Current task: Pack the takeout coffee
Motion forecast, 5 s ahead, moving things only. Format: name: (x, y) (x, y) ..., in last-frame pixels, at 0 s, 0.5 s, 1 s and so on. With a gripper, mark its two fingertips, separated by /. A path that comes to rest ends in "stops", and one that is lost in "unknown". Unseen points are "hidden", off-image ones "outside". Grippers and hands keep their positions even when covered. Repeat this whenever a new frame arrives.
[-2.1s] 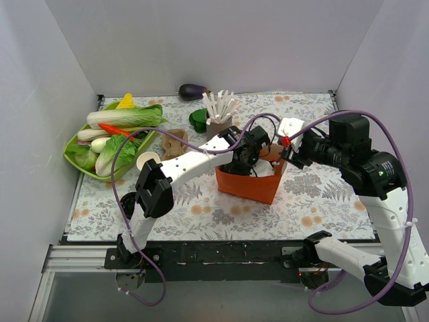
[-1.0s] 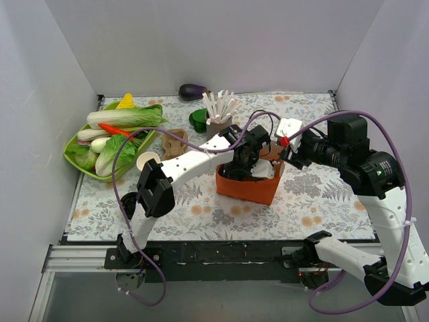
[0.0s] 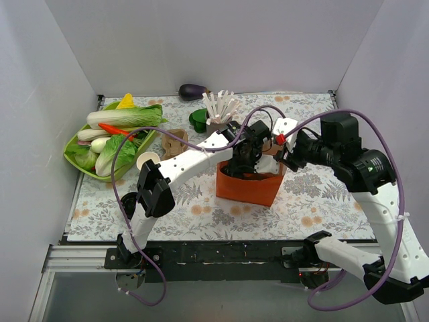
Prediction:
robot's left gripper: (237, 161)/(234, 185) (246, 161)/(245, 186) (243, 152)/(244, 177) (243, 151)/(243, 176) (246, 145)/(251, 170) (255, 129)/(261, 156) (218, 74)/(239, 103) (211, 69)/(235, 86) (169, 78)/(188, 83) (186, 90)/(198, 93) (192, 95)/(201, 97)
robot's right gripper: (274, 156)/(279, 142) (275, 139)/(283, 122) (276, 146)/(285, 130) (283, 154)/(292, 141) (286, 156)/(296, 145) (289, 143)/(300, 130) (293, 115)/(317, 98) (285, 113)/(308, 99) (283, 124)/(304, 111) (285, 125)/(306, 112) (286, 128)/(306, 115)

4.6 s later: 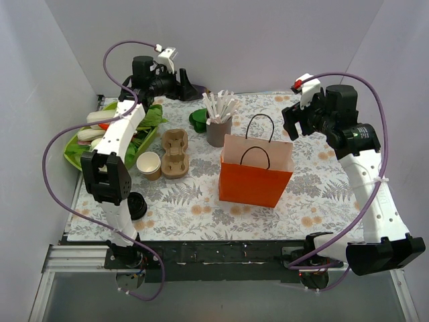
white wrapped straw: (211, 114) (211, 114) (211, 114) (211, 114) (211, 111) (213, 99) (214, 90) (223, 125) (225, 148) (228, 145) (237, 150)
robot's left gripper: (187, 89)/(198, 92) (194, 96)/(203, 98) (200, 98)/(205, 99) (204, 100)/(207, 100) (206, 98)/(206, 99) (200, 76)/(201, 77) (201, 72)/(201, 72) (198, 99)/(199, 100) (221, 121)/(222, 125) (219, 84)/(235, 106) (199, 90)/(218, 104)
robot's right gripper: (285, 125)/(305, 112) (285, 128)/(306, 116) (286, 129)/(306, 116) (286, 129)/(306, 117) (286, 130)/(306, 118) (284, 131)/(303, 119) (284, 131)/(303, 119) (290, 129)/(309, 118) (291, 129)/(311, 118) (289, 134)/(309, 122) (287, 135)/(306, 122)

